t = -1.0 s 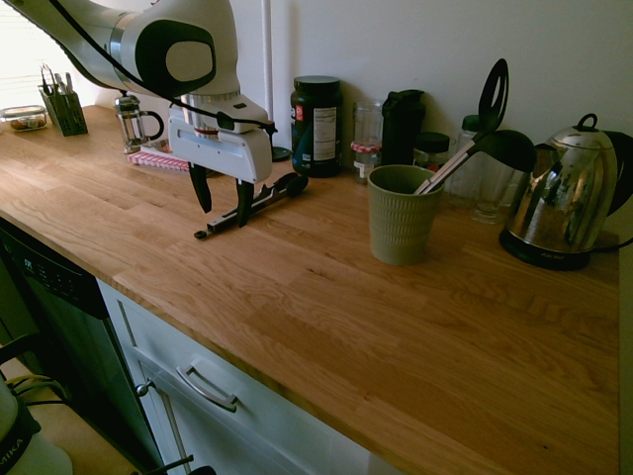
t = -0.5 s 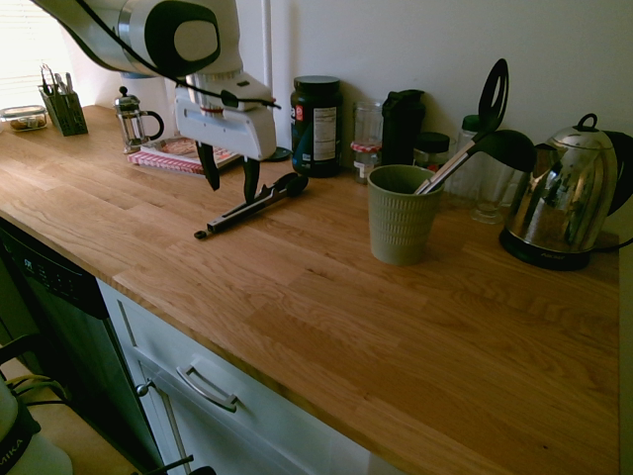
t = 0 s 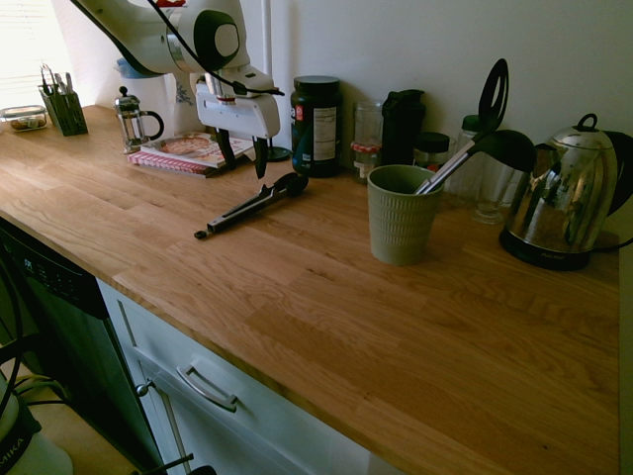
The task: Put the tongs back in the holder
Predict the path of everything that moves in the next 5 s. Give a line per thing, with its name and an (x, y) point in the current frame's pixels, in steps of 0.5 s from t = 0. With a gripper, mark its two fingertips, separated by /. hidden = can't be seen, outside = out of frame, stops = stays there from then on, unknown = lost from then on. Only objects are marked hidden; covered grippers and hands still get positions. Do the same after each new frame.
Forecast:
black and steel tongs: (256, 202) (255, 201) (254, 201) (252, 199) (248, 195) (303, 121) (358, 47) (418, 51) (428, 96) (431, 122) (431, 135)
robot gripper: (232, 169)/(260, 179) (240, 178)/(261, 185) (248, 187)/(262, 192) (253, 191)/(261, 194) (253, 185)/(259, 189) outside outside (415, 21)/(424, 24) (422, 82)/(431, 85) (410, 104)/(422, 107) (385, 100)/(401, 103)

